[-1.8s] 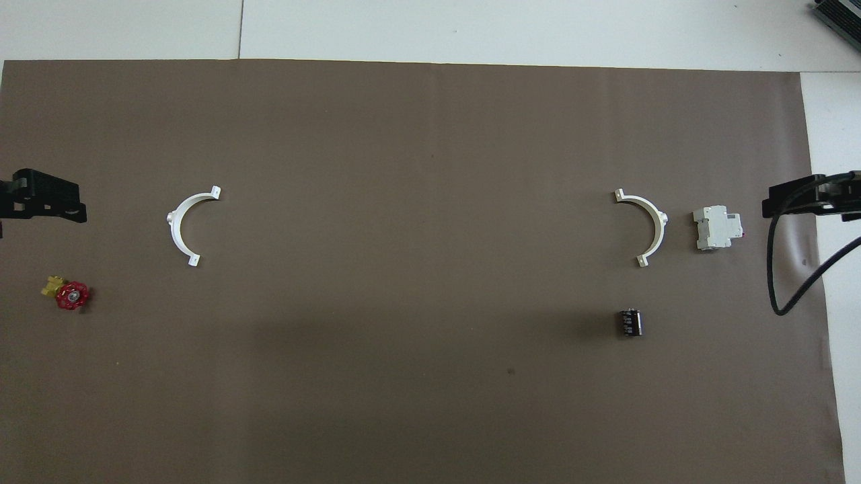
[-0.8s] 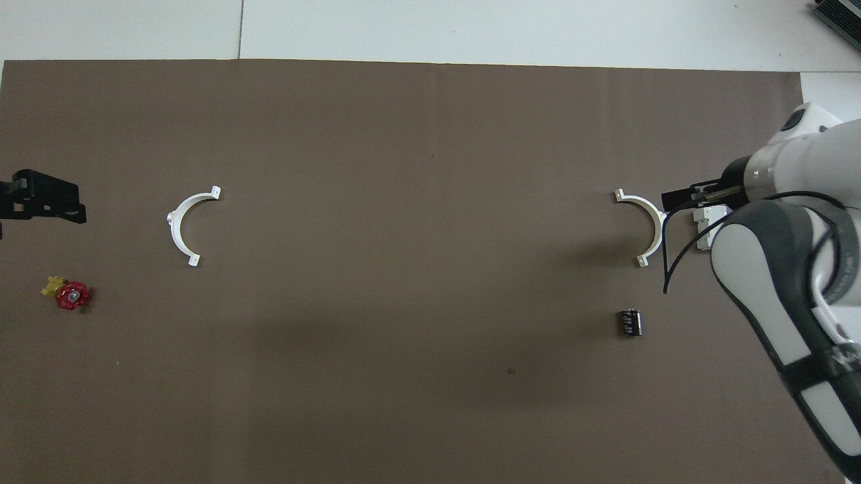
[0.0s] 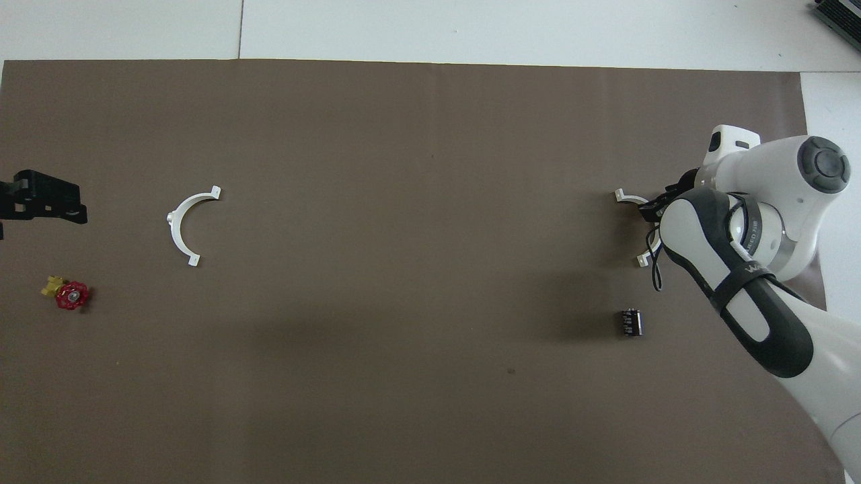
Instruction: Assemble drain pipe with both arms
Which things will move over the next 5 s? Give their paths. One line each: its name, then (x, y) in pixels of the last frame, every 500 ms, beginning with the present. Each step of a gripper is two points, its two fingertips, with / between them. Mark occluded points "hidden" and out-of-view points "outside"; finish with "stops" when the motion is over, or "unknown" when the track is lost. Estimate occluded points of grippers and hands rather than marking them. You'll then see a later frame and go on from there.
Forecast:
white half-ring pipe clamp: (643, 227) (642, 227) (636, 213) (549, 221) (481, 231) (454, 240) (443, 246) (440, 252) stops
robot's left gripper: (75, 213)/outside (75, 213)/outside (74, 213)/outside (74, 213)/outside (74, 213)/outside (74, 211)/outside (73, 211)/outside (73, 210)/outside (73, 210)/outside (74, 203)/outside (115, 185)/(48, 199)
robot's right gripper: (670, 190)/(642, 209) (656, 194)/(635, 208) (647, 194)/(644, 195) (562, 189)/(559, 191) (480, 208)/(478, 210) (455, 216)/(453, 219) (449, 223)/(447, 225) (444, 229)/(442, 231) (446, 231)/(440, 236) (466, 205)/(431, 230) (600, 157)/(549, 177)

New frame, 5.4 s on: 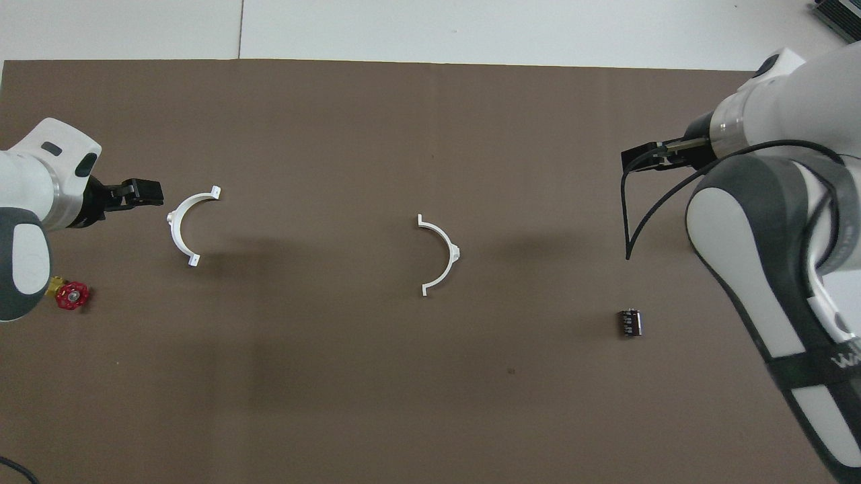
white half-ring pipe clamp: (192, 226) (192, 226) (192, 226) (192, 226) (202, 218) (238, 210) (331, 216) (392, 248) (393, 251) stops
robot's left gripper: (153, 196)/(99, 210) (184, 210)/(140, 231) (191, 213)/(148, 233) (184, 219)/(162, 229) (176, 223)/(173, 224) (227, 208)/(224, 210) (318, 222)/(315, 224) (382, 257)/(379, 258) (382, 258)/(379, 260) stops
robot's right gripper: (686, 160)/(629, 166) (813, 192)/(744, 185) (846, 231)/(778, 223) outside/(827, 235) outside/(794, 220) outside/(787, 225) outside/(808, 230) outside/(787, 234) stops

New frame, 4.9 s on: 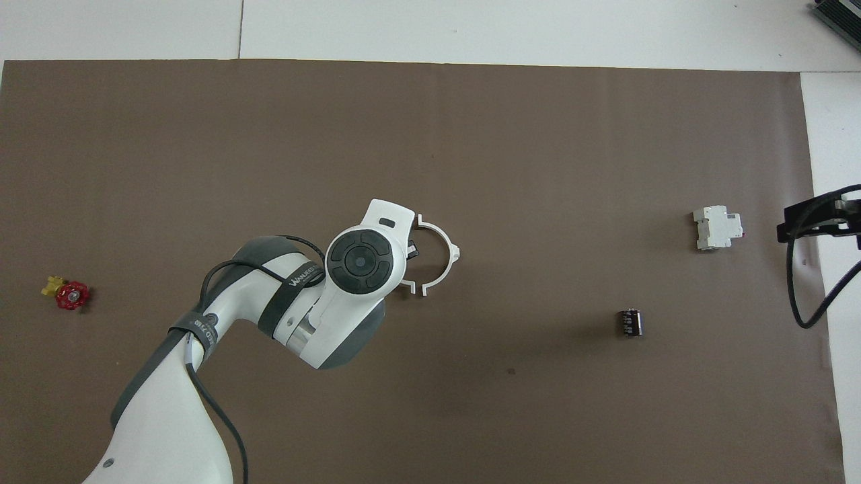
robot's left gripper: (385, 261)/(382, 263) (389, 263)/(386, 265) (389, 264)/(386, 266) (392, 268)/(389, 269) (392, 267)/(389, 268) (397, 263)/(384, 271) (409, 255)/(368, 277) (368, 227)/(323, 250) (170, 212)/(102, 221) (119, 237)/(44, 243) (119, 249)/(46, 249)

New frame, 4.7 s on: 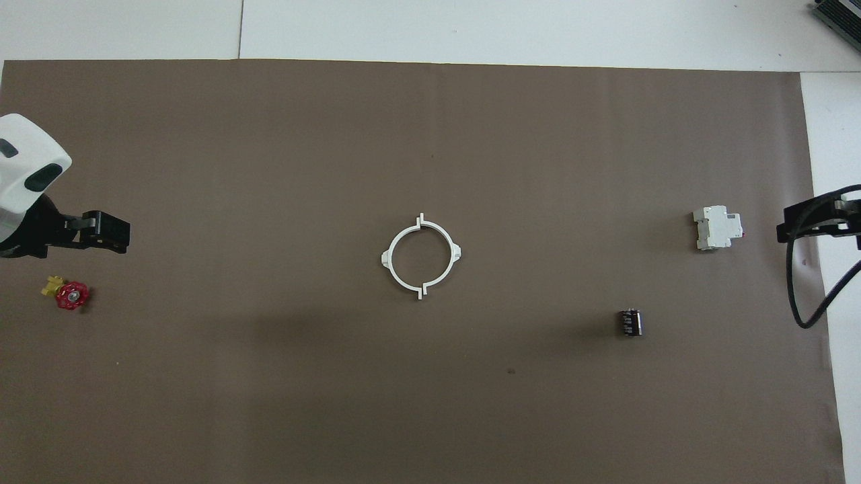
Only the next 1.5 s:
robot's left gripper: (116, 245)/(41, 250) (120, 242)/(46, 241) (101, 223)/(23, 222) (100, 217)/(22, 216)

